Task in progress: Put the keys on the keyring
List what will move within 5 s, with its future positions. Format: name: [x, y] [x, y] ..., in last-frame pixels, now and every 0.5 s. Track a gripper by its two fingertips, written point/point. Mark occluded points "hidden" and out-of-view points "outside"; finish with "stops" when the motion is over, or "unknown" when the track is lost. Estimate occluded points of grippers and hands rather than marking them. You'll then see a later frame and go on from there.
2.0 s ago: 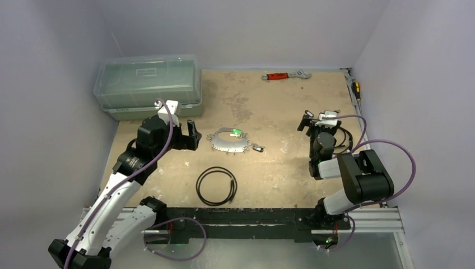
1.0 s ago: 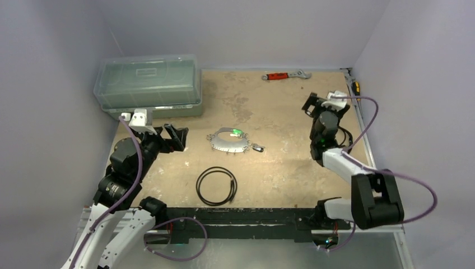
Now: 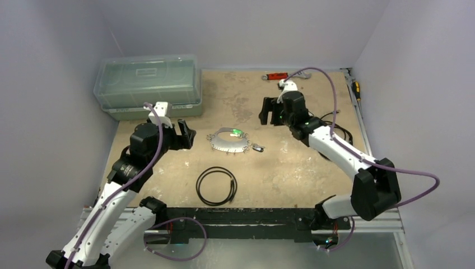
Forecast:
robot's left gripper: [176, 129]/[194, 131] [184, 132]/[199, 135] stops
robot's right gripper: [260, 115]/[277, 114] [242, 141]/[252, 138] [235, 149]/[245, 145] [235, 151]/[245, 147] [234, 154]/[242, 150] [232, 155]/[241, 149] [240, 150]/[247, 146] [248, 152]/[254, 149] [246, 157]/[251, 153] [244, 153]/[249, 150] [240, 153]/[246, 148]

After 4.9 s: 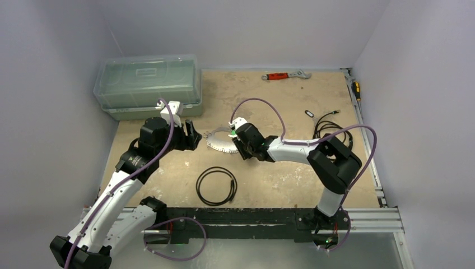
large flat metal keyring: [224, 140] [223, 140] [223, 140] [223, 140] [223, 139] [223, 139] [223, 140] [225, 141] [227, 147] [229, 160] [228, 171]
robot's left gripper: [186, 133]/[201, 136] [187, 133]/[201, 136] [187, 133]/[201, 136] [187, 133]/[201, 136] [187, 133]/[201, 136] [187, 133]/[201, 136] [187, 133]/[201, 136] [189, 134]/[203, 137] [195, 129]/[207, 136] [204, 128]/[212, 138] [213, 136]/[217, 148]
robot's right gripper: [242, 152]/[247, 148] [235, 151]/[244, 145] [240, 150]/[249, 144] [243, 151]/[249, 147] [240, 151]/[246, 147] [240, 151]/[244, 149] [241, 148]/[241, 148] [244, 143]/[244, 143] [244, 139]/[244, 139] [242, 141]/[242, 141] [235, 158]/[235, 158]

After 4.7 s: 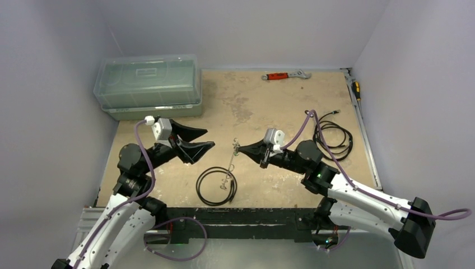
large flat metal keyring: [230, 166] [227, 174] [223, 182] [225, 186] [226, 189] [222, 184] [228, 168] [227, 148] [223, 148] [219, 151] [219, 149]
key with green tag: hidden hidden hidden hidden [217, 178] hidden [228, 150] [209, 134] hidden hidden hidden
robot's left gripper: [208, 130]/[214, 141] [217, 146]/[219, 158] [220, 154]/[221, 163] [222, 156]/[223, 164] [223, 160]/[223, 163] [222, 159]/[223, 160] [220, 152]/[221, 153] [215, 137]/[216, 138] [215, 134]/[215, 134] [216, 137]/[217, 137] [216, 138]/[217, 139]
robot's right gripper: [238, 149]/[238, 149] [231, 159]/[231, 159] [227, 160]/[227, 160] [225, 162]/[225, 162] [223, 161]/[223, 161] [223, 164]/[223, 162] [229, 164]/[231, 145] [225, 158]/[233, 138] [217, 153]/[225, 134] [215, 150]/[220, 133] [214, 148]/[216, 139]

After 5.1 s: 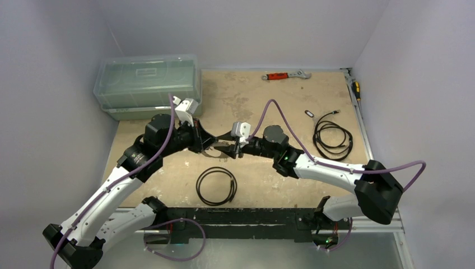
large flat metal keyring: [217, 149] [219, 152] [220, 155] [224, 167] [233, 182] [238, 189] stops
key with green tag: hidden hidden [203, 155] [205, 166] [212, 184] [215, 192] [215, 194] [214, 195] [214, 194] hidden hidden
key with black tag: hidden hidden hidden [211, 172] [215, 178] [218, 184] [217, 186] stops
robot's left gripper: [217, 138]/[217, 139] [217, 138]/[218, 138] [215, 136]/[222, 138] [207, 128]/[215, 135] [210, 142]/[214, 158] [218, 158]/[217, 170] [220, 161]/[218, 173] [221, 164]/[219, 173] [223, 167]/[220, 177] [223, 169]/[222, 175] [226, 171]/[224, 175]
robot's right gripper: [214, 147]/[216, 138] [215, 141]/[215, 140] [215, 145]/[215, 145] [218, 156]/[218, 156] [226, 173]/[226, 173] [227, 177]/[227, 177] stops

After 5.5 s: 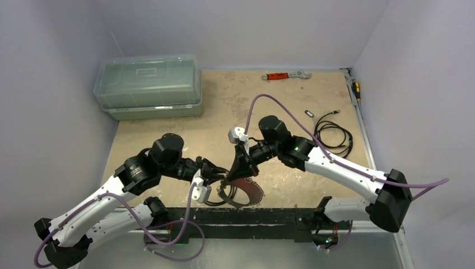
large flat metal keyring: [242, 192] [245, 193] [247, 193] [226, 186] [236, 186] [242, 185] [239, 181] [236, 176] stops
key with green tag: hidden hidden hidden [210, 198] [234, 206] [244, 202] [242, 201] [235, 197] [230, 196] stops
key with black tag: [220, 190] [225, 192] [227, 192] hidden [226, 187] [236, 189] [234, 187] [232, 185] [229, 182] stops
robot's left gripper: [226, 173]/[225, 177] [228, 175]/[227, 178] [229, 178]/[229, 179] [230, 179]/[230, 180] [232, 176]/[231, 177] [234, 171]/[234, 172] [234, 167]/[234, 168] [235, 166]/[235, 167] [236, 165]/[236, 166] [231, 157]/[232, 168] [229, 153]/[230, 164]
robot's right gripper: [227, 179]/[227, 179] [230, 179]/[230, 179] [232, 181]/[232, 181] [230, 183]/[228, 176] [234, 182]/[231, 167] [236, 172]/[236, 161] [239, 169]/[240, 160] [238, 167]/[238, 163] [236, 166]/[236, 166] stops

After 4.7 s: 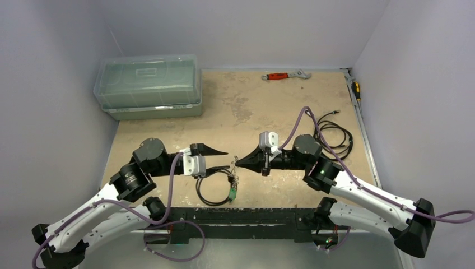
key with green tag: [232, 194] [228, 194] [230, 193] [239, 190] [238, 190] [238, 191] [238, 194] [237, 196] [235, 195] [237, 195] [243, 188]
robot's left gripper: [230, 155]/[231, 166] [230, 156]/[230, 166] [233, 159]/[232, 166] [233, 164]/[233, 166] [231, 164]/[231, 165] [232, 161]/[232, 163] [232, 163]/[232, 165] [233, 165]/[233, 166] [235, 165]/[235, 167] [236, 164]/[236, 167] [227, 153]/[229, 167]

